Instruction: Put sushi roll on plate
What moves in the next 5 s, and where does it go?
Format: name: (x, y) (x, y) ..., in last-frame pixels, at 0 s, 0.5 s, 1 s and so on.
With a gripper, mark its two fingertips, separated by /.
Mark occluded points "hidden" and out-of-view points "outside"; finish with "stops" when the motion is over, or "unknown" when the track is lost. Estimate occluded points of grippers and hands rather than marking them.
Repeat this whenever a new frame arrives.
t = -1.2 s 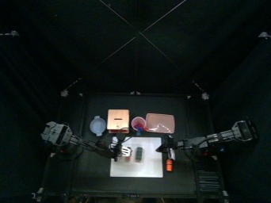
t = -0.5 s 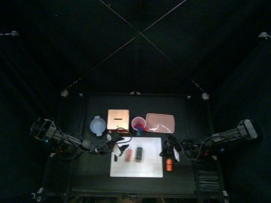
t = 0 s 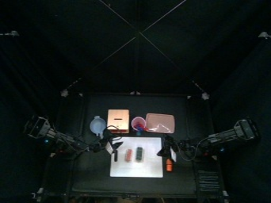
dark green sushi roll: (139, 154) (139, 154) (139, 154) (139, 154) (139, 154) (139, 154) (139, 154) (139, 154) (140, 156) (148, 152) (155, 137)
robot's right gripper: (159, 155)/(159, 155) (153, 156)/(153, 156) (143, 161)/(145, 154) (137, 158)/(141, 152) (138, 158)/(142, 153) (138, 155)/(144, 150) (135, 154)/(142, 149) (133, 156)/(141, 151) (135, 158)/(141, 154) (144, 156)/(150, 152) (154, 137)/(161, 134)

